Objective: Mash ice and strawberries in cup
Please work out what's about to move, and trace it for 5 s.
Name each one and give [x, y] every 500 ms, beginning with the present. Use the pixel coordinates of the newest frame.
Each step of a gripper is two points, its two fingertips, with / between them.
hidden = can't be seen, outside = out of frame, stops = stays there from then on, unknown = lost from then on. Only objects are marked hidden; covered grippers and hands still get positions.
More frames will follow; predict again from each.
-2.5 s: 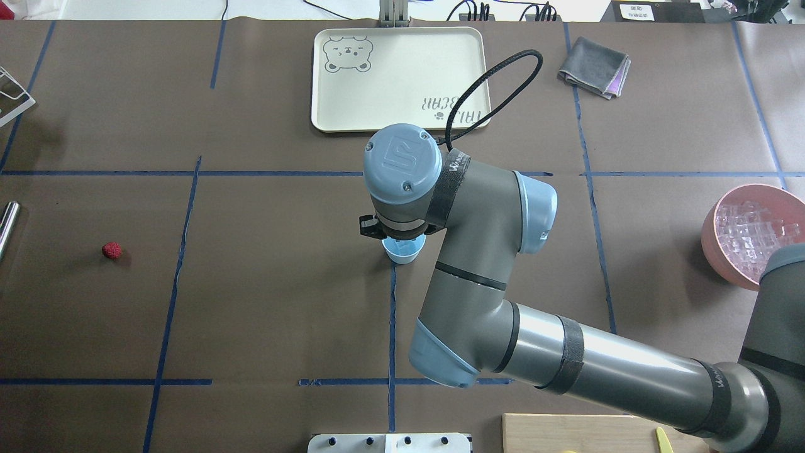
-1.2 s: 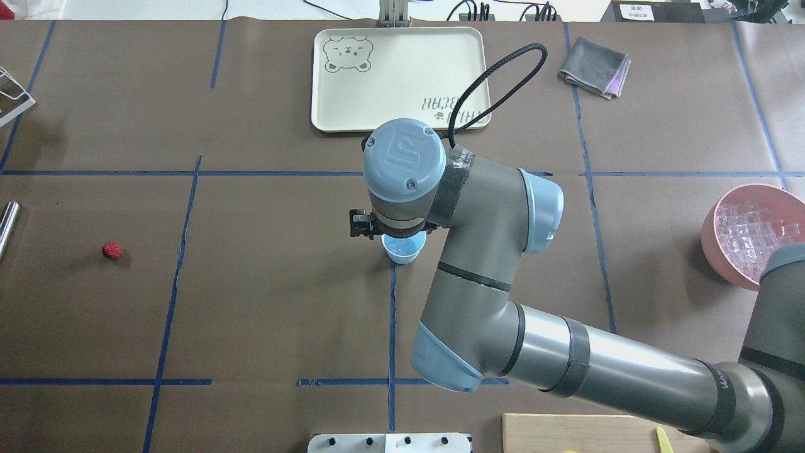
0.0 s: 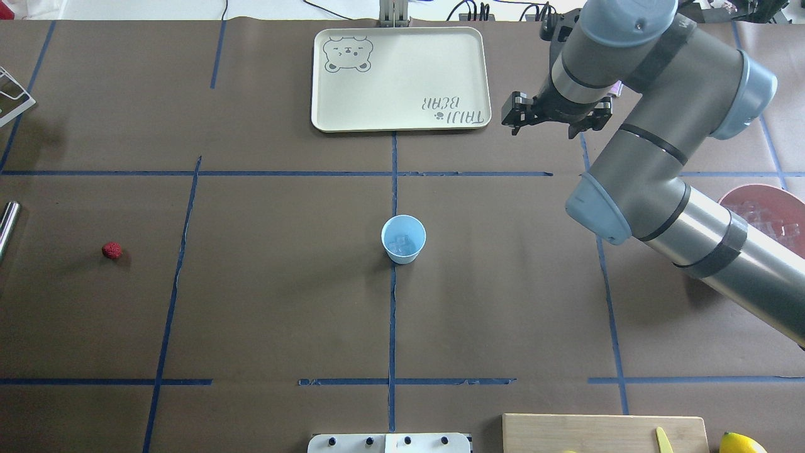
red strawberry: [112, 250] [112, 250] [112, 250] [112, 250] [112, 250] [112, 250] [112, 250] [112, 250] hidden [159, 225] [256, 212]
robot's left gripper: outside outside outside/[50, 189] [51, 211]/[101, 209] [75, 237]/[122, 234] [83, 248]/[130, 246] [88, 251]/[129, 249] [97, 251]/[125, 250] [106, 249]/[122, 249] [140, 232]/[158, 231] [247, 214]/[265, 210]
robot's right gripper: [515, 132]/[567, 135] [572, 120]/[623, 119] [671, 104]/[721, 96] [755, 114]/[803, 107] [803, 133]/outside outside outside outside outside outside outside

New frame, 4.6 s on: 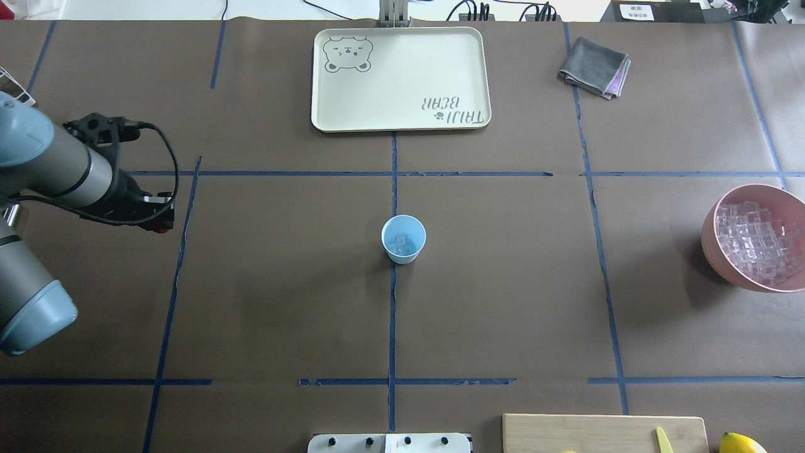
red strawberry: [159, 225] [274, 213] [372, 221] [390, 230] [402, 233] [402, 228] [405, 236] stops
robot's left gripper: [155, 225]/[173, 223] [267, 213]/[286, 209] [364, 225]/[381, 219] [389, 242]/[406, 236] [395, 236]/[411, 231] [396, 232]/[412, 227] [384, 233]/[426, 220] [354, 215]/[405, 199] [235, 188]/[291, 185] [70, 160]/[125, 169] outside/[10, 190]

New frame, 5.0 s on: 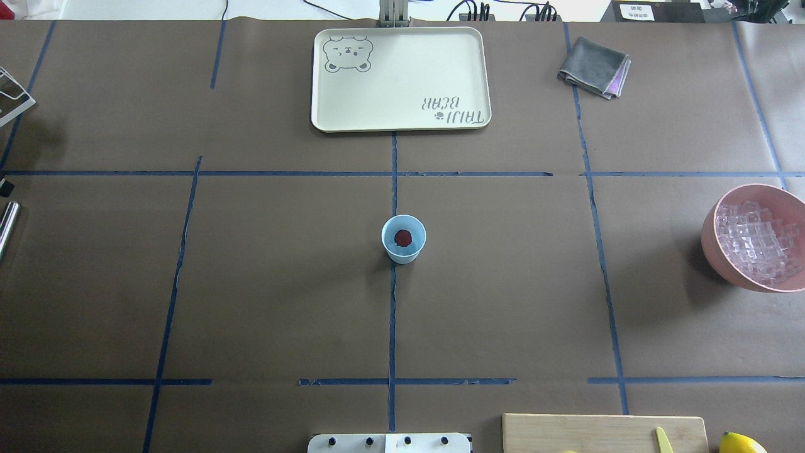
steel muddler with black tip: [1, 243] [1, 243] [1, 243] [1, 243] [1, 243] [1, 243] [5, 244] [25, 222] [83, 155] [150, 115] [201, 108]
robot's left gripper: outside/[10, 190] outside/[3, 199] outside/[5, 207] outside/[30, 223] outside/[32, 226] outside/[25, 229] [4, 229]/[17, 229] [28, 204]/[40, 204] [88, 120]/[100, 122] [163, 78]/[177, 83] [211, 68]/[227, 75]

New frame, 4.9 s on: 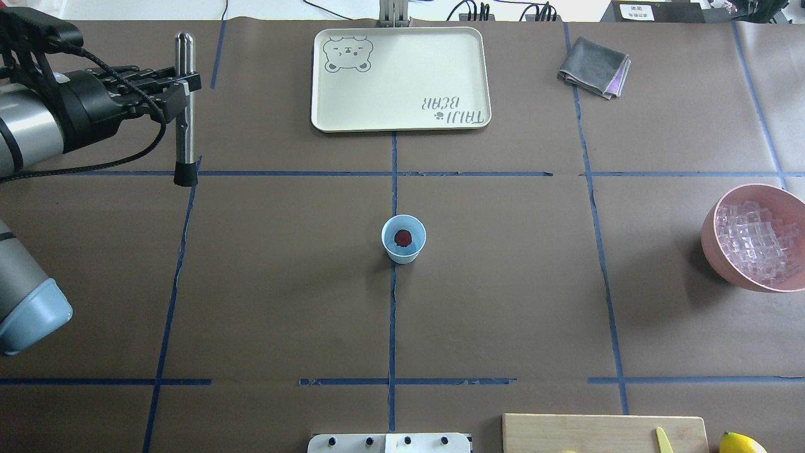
steel muddler with black tip: [185, 109] [243, 105] [299, 127] [335, 149] [365, 161] [382, 174] [397, 187] [407, 196] [407, 199] stops
robot's left gripper: [198, 70]/[213, 76] [242, 66]/[258, 75] [293, 95]/[308, 103] [326, 118]/[342, 125] [364, 135]/[380, 142] [389, 147]/[405, 154] [401, 163]/[417, 169] [402, 169]/[417, 176] [403, 173]/[418, 179] stops

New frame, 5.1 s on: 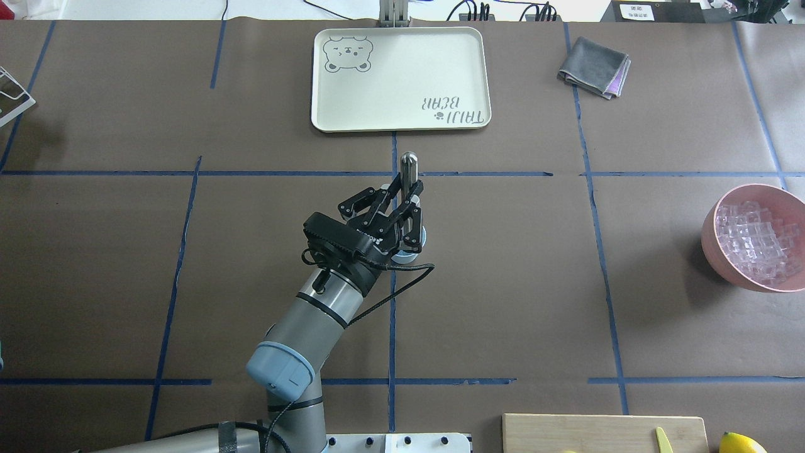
steel muddler with black tip: [410, 203] [396, 148] [345, 122] [257, 119] [143, 147] [74, 165] [16, 200] hidden [0, 232] [0, 236] [2, 239]
robot's left gripper: [407, 172]/[422, 179] [399, 121]/[415, 128] [342, 88]/[357, 93] [249, 84]/[260, 84] [139, 118]/[150, 116] [50, 150]/[61, 147] [0, 192]/[13, 191] outside outside/[0, 210] outside/[7, 218] outside/[15, 220]

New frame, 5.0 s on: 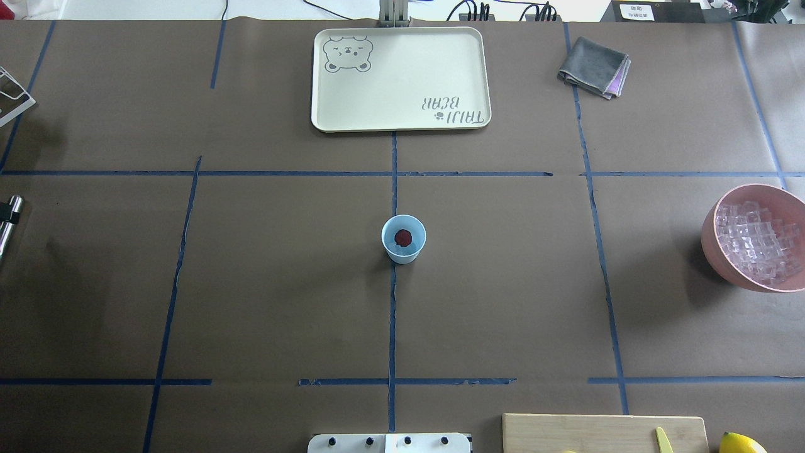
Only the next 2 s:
robot's left gripper: outside/[15, 220] outside outside outside outside

